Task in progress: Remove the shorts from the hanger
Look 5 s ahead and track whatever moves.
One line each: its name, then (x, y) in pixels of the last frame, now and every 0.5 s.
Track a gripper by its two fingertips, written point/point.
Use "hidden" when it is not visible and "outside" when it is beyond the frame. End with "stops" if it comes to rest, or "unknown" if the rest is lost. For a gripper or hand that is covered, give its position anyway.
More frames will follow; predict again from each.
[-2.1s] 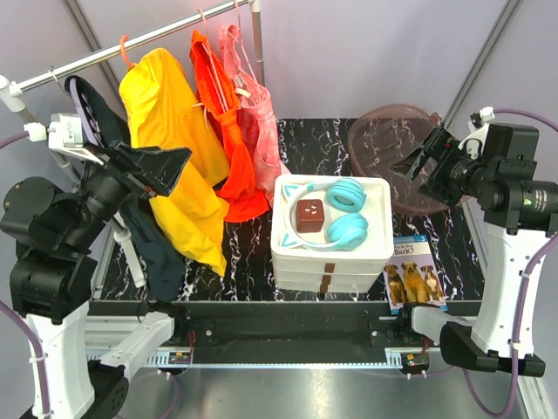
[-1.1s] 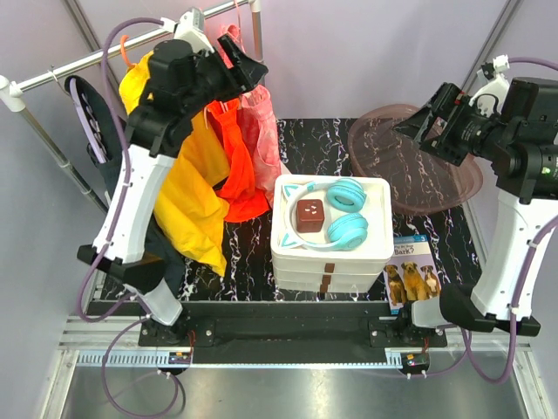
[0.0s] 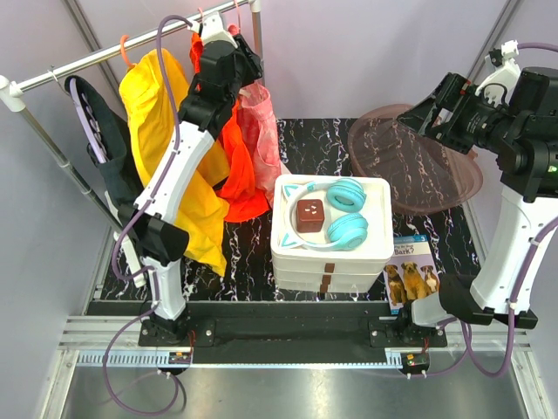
pink patterned shorts: (256, 122) (255, 120) (254, 120) (250, 134) (245, 157) (253, 180) (256, 199) stops
pink wire hanger: (242, 52) (245, 52) (244, 52) (245, 57) (245, 86) (259, 97) (270, 113) (278, 119) (280, 120) (277, 117) (277, 115)
robot's left gripper: (245, 63)/(256, 58) (254, 65)/(254, 65) (253, 63)/(253, 63) (253, 65)/(253, 65) (252, 97)/(252, 97) (258, 114)/(258, 114) (268, 131)/(268, 131) (275, 138)/(275, 138) (276, 137)/(276, 137) (273, 134)/(273, 134) (274, 132)/(274, 132)
robot's right gripper: (399, 119)/(427, 131) (400, 118)/(428, 130) (399, 116)/(427, 128) (396, 116)/(424, 128) (385, 125)/(412, 135) (354, 130)/(379, 141) (306, 101)/(326, 112) (309, 97)/(321, 104) (315, 96)/(333, 105) (317, 96)/(335, 107) (323, 104)/(328, 107)

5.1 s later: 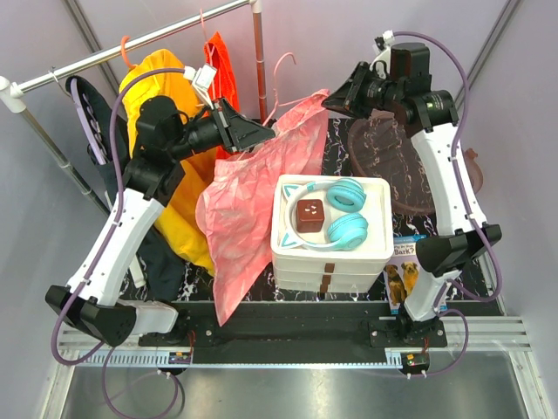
pink patterned shorts: (258, 197) (259, 198) (259, 200) (255, 201) (261, 202) (289, 171) (334, 113) (417, 84) (440, 132) (407, 139) (403, 164)
pink wire hanger: (277, 114) (277, 115) (276, 111) (272, 86) (270, 76) (254, 85) (228, 108) (223, 120) (225, 118) (230, 122) (232, 118)
robot's left gripper: (274, 132)/(274, 132) (271, 142)/(271, 142) (264, 139)/(264, 139) (269, 102)/(269, 102) (269, 86)/(269, 86) (252, 89)/(252, 89) (211, 135)/(211, 135) (220, 143)/(220, 143) (224, 139)/(224, 139) (231, 138)/(231, 138) (232, 131)/(232, 131)
robot's right gripper: (324, 104)/(326, 106) (342, 91)/(342, 91) (334, 115)/(334, 115) (306, 110)/(306, 110) (297, 107)/(297, 107) (302, 77)/(302, 77) (352, 18)/(352, 18) outside (451, 21)/(451, 21) (424, 48)/(424, 48) (387, 106)/(407, 126)

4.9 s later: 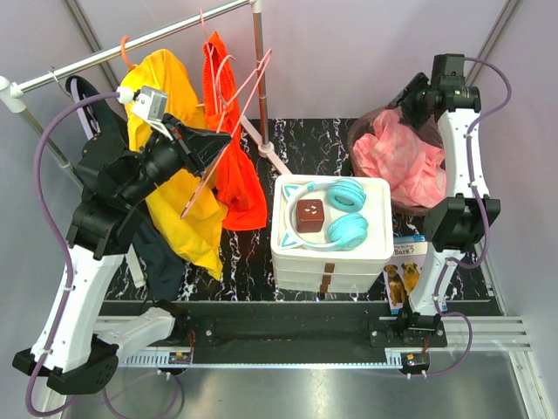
pink wire hanger: (229, 122) (240, 105) (233, 83) (240, 67) (242, 63) (250, 63) (257, 63) (260, 64) (259, 67) (254, 65) (259, 67)
robot's left gripper: (231, 135)/(231, 135) (245, 110)/(245, 110) (243, 82)/(243, 82) (248, 68)/(248, 68) (246, 59)/(246, 59) (252, 59)/(252, 59) (258, 65)/(258, 64) (242, 78)/(266, 70) (195, 62)/(215, 53) (214, 77)/(227, 72) (208, 78)/(220, 73)
robot's right gripper: (389, 108)/(401, 121) (345, 135)/(374, 150) (359, 159)/(390, 176) (363, 156)/(396, 172) (368, 150)/(402, 164) (372, 146)/(407, 159) (374, 145)/(409, 159) (373, 146)/(407, 161) (361, 161)/(394, 173) (362, 150)/(395, 160) (360, 147)/(394, 156)

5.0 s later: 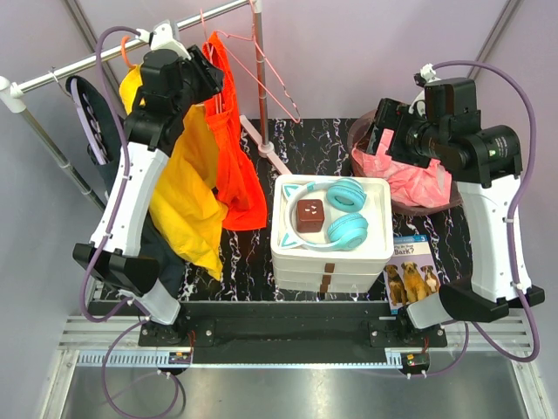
orange shorts: (232, 141) (232, 141) (228, 140) (222, 145) (231, 164) (241, 183) (242, 190) (246, 190) (255, 189) (273, 182) (271, 196)
pink wire hanger: (213, 66) (213, 66) (208, 66) (197, 76) (214, 110) (232, 136) (236, 145) (243, 146) (248, 144) (229, 111) (209, 92)
robot's left gripper: (208, 78)/(220, 73) (218, 83)/(218, 83) (217, 83)/(217, 83) (200, 87)/(200, 87) (219, 131)/(219, 131) (231, 151)/(231, 151) (237, 162)/(237, 162) (244, 159)/(244, 159) (241, 162)/(241, 162) (237, 155)/(237, 155) (232, 113)/(232, 113)
robot's right gripper: (360, 146)/(393, 155) (360, 141)/(394, 149) (360, 141)/(395, 149) (357, 143)/(391, 150) (334, 151)/(361, 157) (274, 131)/(298, 132) (262, 133)/(288, 133) (284, 118)/(284, 118) (321, 114)/(321, 114) (336, 118)/(336, 118) (295, 124)/(295, 124)

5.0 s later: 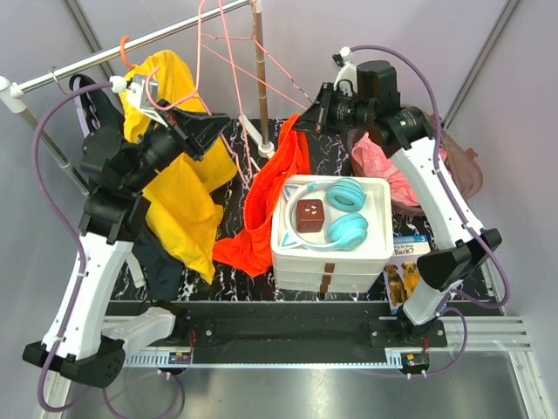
orange shorts: (270, 199) (281, 171) (352, 126) (414, 107) (453, 118) (426, 126) (408, 152) stops
pink wire hanger: (209, 92) (209, 97) (194, 113) (194, 129) (192, 129) (199, 128) (204, 132) (214, 139) (213, 134) (200, 120) (185, 120)
robot's left gripper: (229, 117)/(229, 117) (228, 125)/(228, 125) (213, 155)/(213, 155) (210, 172)/(210, 172) (205, 171)/(205, 171) (210, 166)/(210, 166) (216, 166)/(216, 166) (231, 164)/(231, 164) (232, 153)/(232, 153) (217, 128)/(217, 128) (209, 133)/(209, 133)
robot's right gripper: (295, 126)/(295, 126) (316, 83)/(316, 83) (388, 48)/(388, 48) outside outside (475, 13)/(475, 13) (413, 137)/(438, 155) (382, 150)/(408, 169) (351, 151)/(379, 165) (254, 156)/(280, 142) (228, 190)/(244, 174)

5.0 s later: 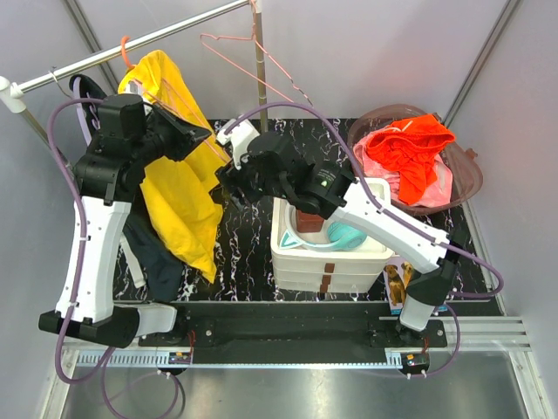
pink wire hanger: (183, 119) (199, 129) (212, 102) (214, 57) (219, 63) (234, 67) (243, 69) (242, 68) stops
orange plastic hanger: (138, 77) (126, 82) (130, 81) (130, 79) stops
robot's left gripper: (209, 132)/(209, 132) (213, 142)/(220, 130) (210, 143)/(222, 135) (158, 152)/(179, 152) (104, 170)/(131, 163) (97, 173)/(125, 164) (109, 174)/(135, 161) (116, 124)/(137, 111) (115, 76)/(130, 67) (111, 68)/(125, 63) (111, 58)/(118, 55)
robot's right gripper: (226, 193)/(244, 174) (248, 178)/(248, 178) (258, 163)/(258, 163) (248, 117)/(248, 117) (248, 122)/(248, 122) (260, 120)/(260, 119) (259, 131)/(289, 128) (304, 177)/(334, 175) (316, 185)/(345, 182) (317, 176)/(347, 170) (321, 172)/(353, 167)

